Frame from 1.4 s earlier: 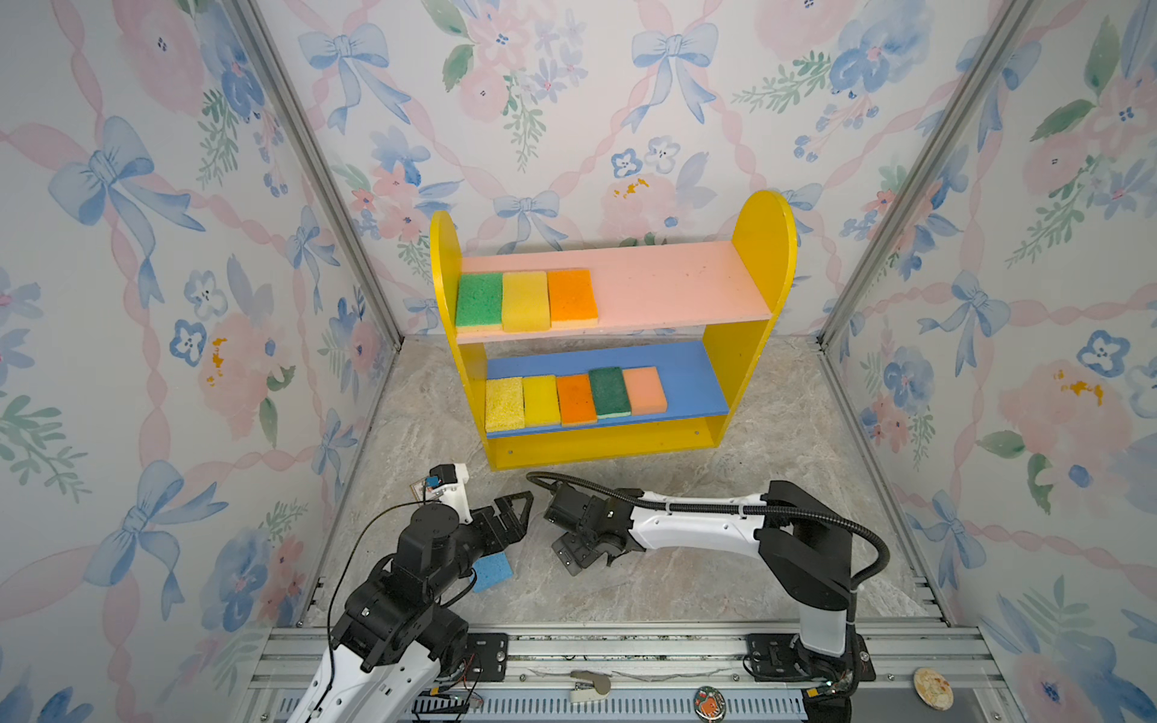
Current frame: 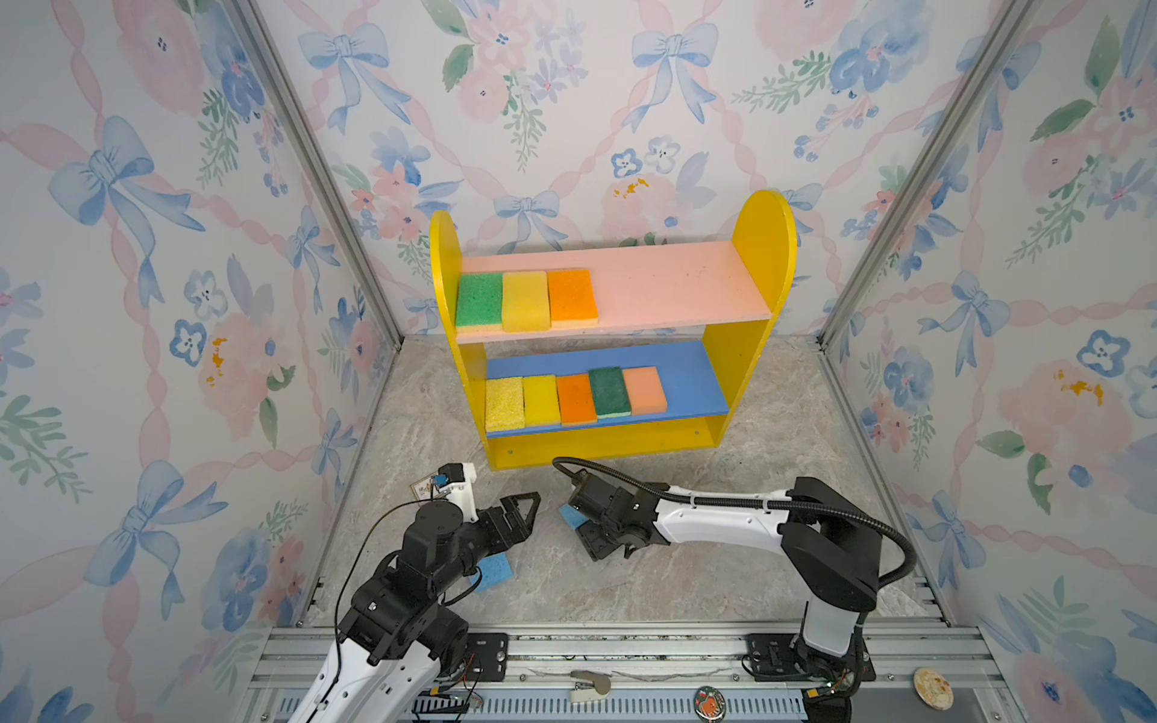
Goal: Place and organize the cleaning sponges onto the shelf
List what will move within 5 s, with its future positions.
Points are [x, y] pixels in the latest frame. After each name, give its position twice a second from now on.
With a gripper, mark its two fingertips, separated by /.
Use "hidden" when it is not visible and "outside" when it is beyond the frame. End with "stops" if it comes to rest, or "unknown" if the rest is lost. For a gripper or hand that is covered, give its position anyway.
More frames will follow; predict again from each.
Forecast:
blue sponge: [588, 524] [587, 512] [586, 500] [597, 487] [605, 480] [613, 472] [631, 421] [645, 318] [633, 279] [625, 285] [627, 287]
robot's left gripper: [503, 511]/[538, 497] [543, 508]/[568, 493] [572, 494]/[575, 493] [580, 475]/[581, 474] [590, 462]/[590, 462] [590, 462]/[591, 461] [545, 458]/[570, 458] [521, 477]/[557, 474] [516, 483]/[554, 482] stops
robot's right gripper: [585, 540]/[611, 522] [583, 521]/[611, 505] [574, 531]/[609, 509] [616, 506]/[648, 492] [630, 505]/[640, 500] [629, 500]/[631, 499] [662, 454]/[663, 453] [669, 341]/[671, 341] [652, 301]/[653, 301] [635, 298]/[647, 303] [637, 292]/[660, 300]

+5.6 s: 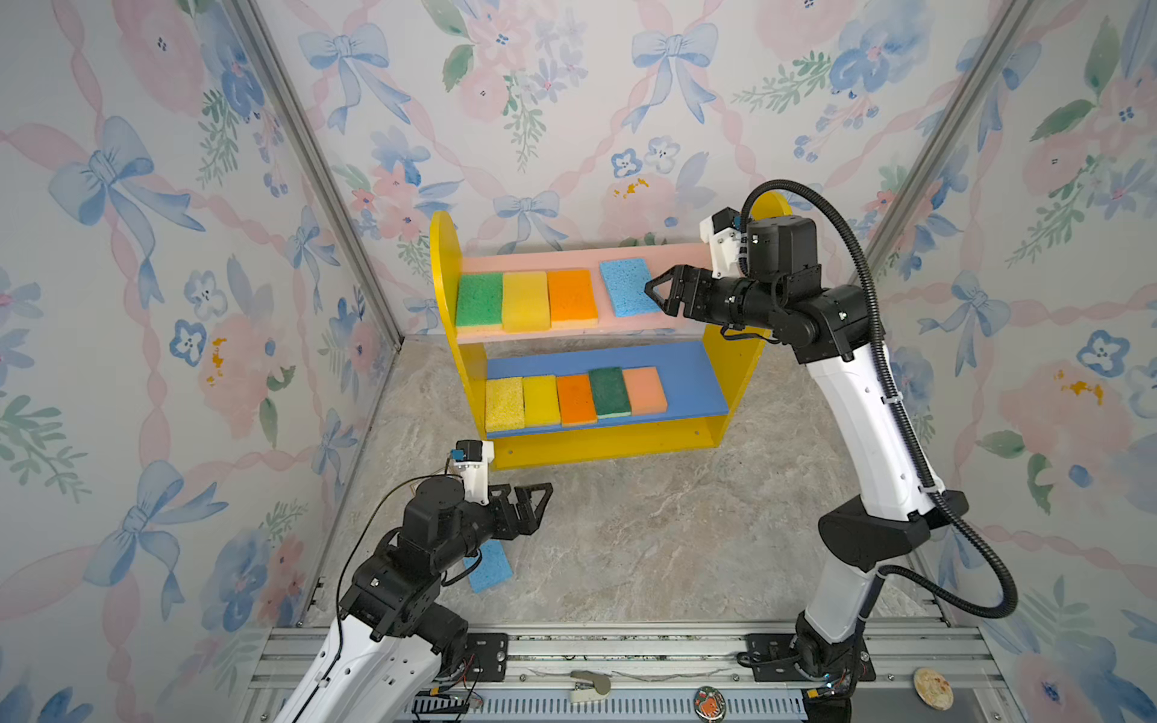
robot's left gripper: [510, 488]/[550, 487] [509, 488]/[549, 487] [509, 487]/[549, 487] [507, 489]/[548, 490] [508, 488]/[548, 489] [507, 487]/[547, 489] [506, 488]/[546, 489] [506, 488]/[546, 489] [505, 488]/[545, 489] [477, 500]/[524, 487] [464, 553]/[508, 526]
robot's right gripper: [647, 287]/[681, 294] [629, 279]/[659, 286] [616, 289]/[637, 293] [629, 293]/[641, 294] [638, 299]/[649, 300] [632, 305]/[644, 305] [631, 303]/[643, 303] [631, 300]/[643, 301] [625, 296]/[654, 297] [666, 370]/[704, 361] [664, 479]/[700, 471]

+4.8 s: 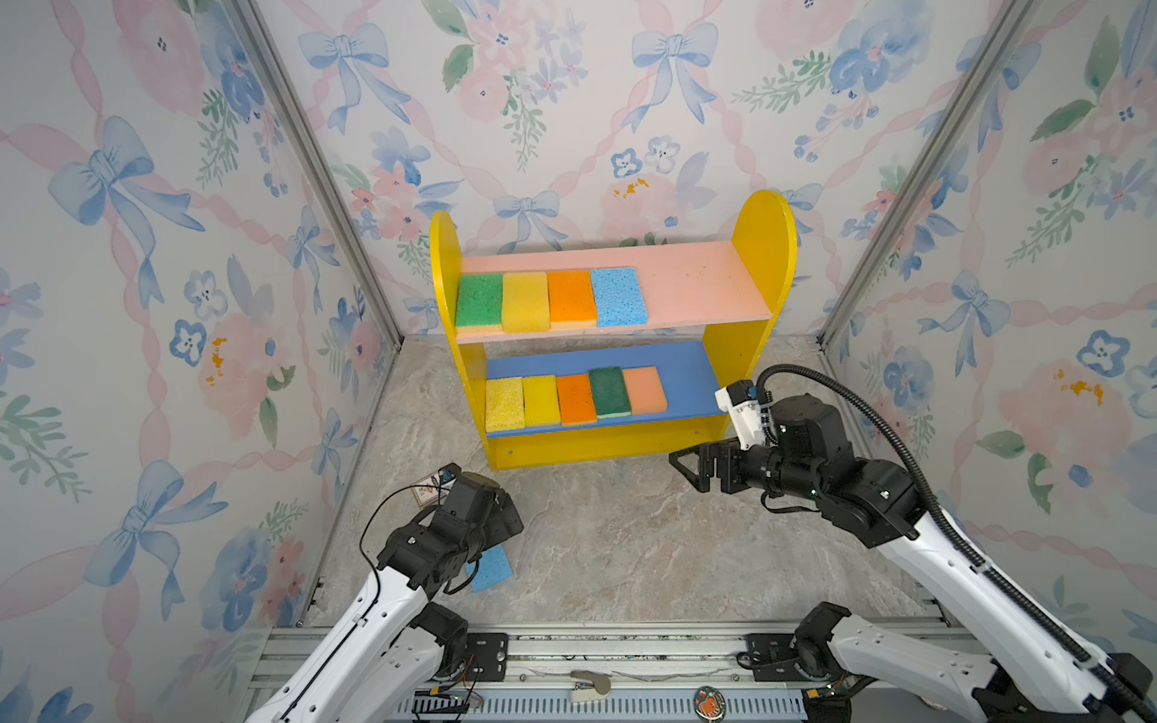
blue sponge: [486, 559] [486, 559] [487, 559] [502, 554] [572, 555] [632, 563] [631, 562] [632, 561] [621, 539] [607, 516] [602, 496]
robot's left gripper: [468, 535]/[514, 511] [458, 566]/[500, 533] [464, 579]/[507, 548] [474, 570]/[508, 550] [568, 549]/[606, 544] [627, 543]/[665, 562] [591, 536]/[623, 543] [593, 551]/[622, 557] [577, 539]/[610, 540] [603, 513]/[614, 512] [604, 494]/[604, 493]
robot's right gripper: [670, 458]/[707, 450] [652, 489]/[686, 479] [652, 494]/[684, 483] [657, 490]/[690, 479] [660, 499]/[695, 491] [682, 512]/[719, 518] [651, 563]/[681, 568] [642, 566]/[655, 568] [640, 552]/[641, 552] [622, 517]/[622, 517] [624, 518]/[645, 515]

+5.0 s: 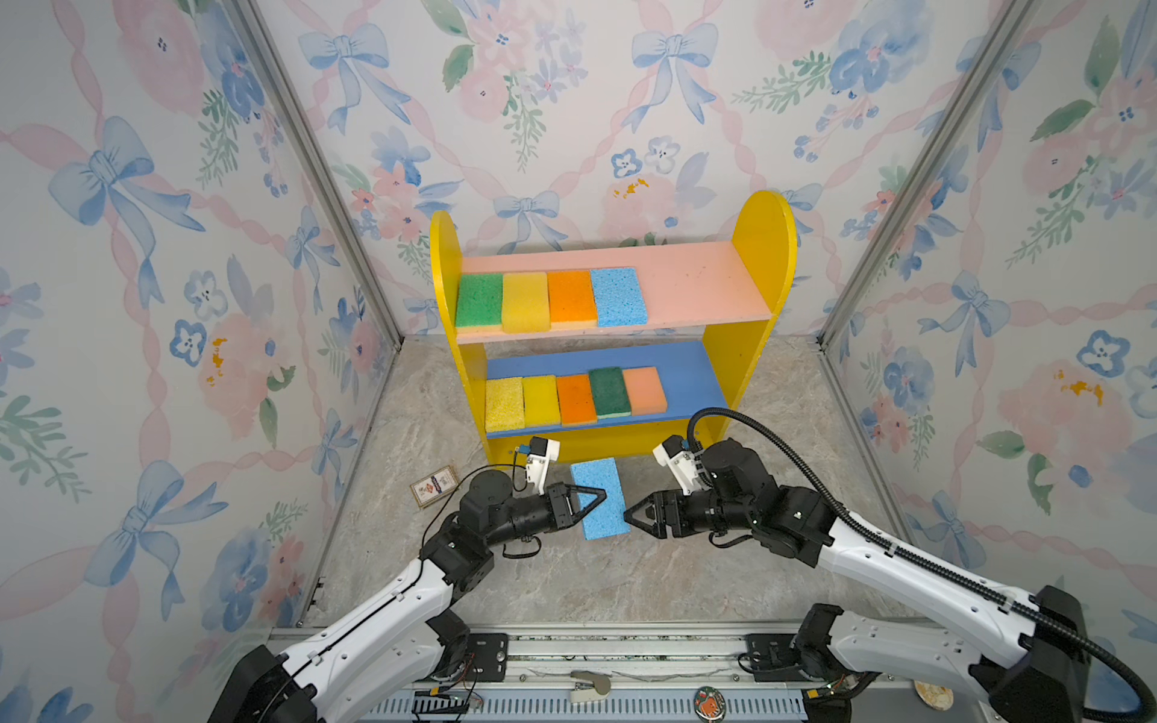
blue sponge: [602, 497] [602, 484] [604, 484] [656, 448] [727, 324] [709, 312] [691, 300] [680, 293] [676, 291] [662, 287] [664, 288]
robot's left gripper: [603, 495]/[604, 495] [605, 481]/[606, 480] [605, 481]/[607, 480] [564, 468]/[591, 463] [539, 501]/[578, 499] [512, 466]/[553, 466] [507, 473]/[547, 471] stops
robot's right gripper: [624, 517]/[646, 514] [619, 514]/[627, 512] [628, 508]/[629, 508] [676, 477]/[676, 477] [739, 361]/[740, 361] [703, 303]/[703, 303] [690, 303]/[702, 306] [690, 298]/[711, 303] [672, 290]/[690, 293] stops

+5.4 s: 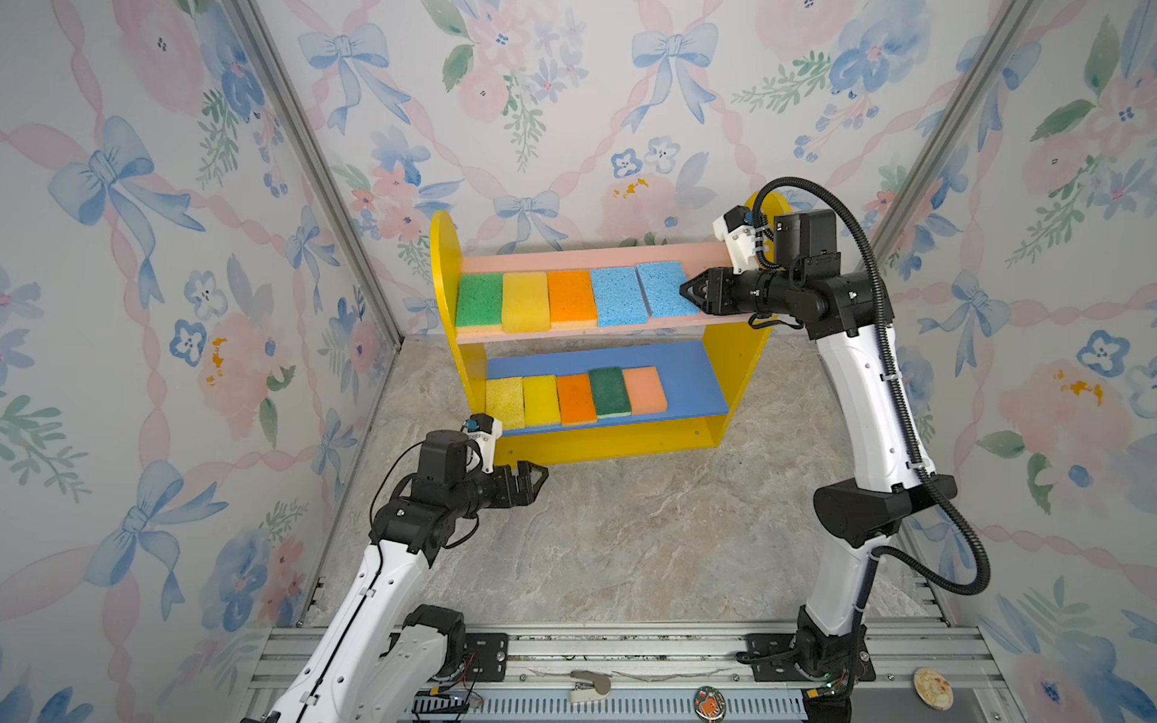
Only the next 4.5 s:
robot's left gripper: [507, 475]/[546, 472] [507, 475]/[546, 472] [506, 474]/[546, 472] [486, 464]/[528, 460] [418, 473]/[464, 447] [392, 464]/[436, 437] [402, 479]/[448, 461] [426, 450]/[473, 440] [436, 448]/[482, 440] [436, 448]/[482, 440]
robot's right gripper: [682, 290]/[695, 289] [673, 294]/[686, 293] [673, 288]/[701, 288] [720, 337]/[754, 335] [789, 432]/[837, 447] [784, 425]/[830, 437] [753, 422]/[795, 425] [742, 444]/[782, 445] [735, 437]/[776, 434] [737, 435]/[777, 433]

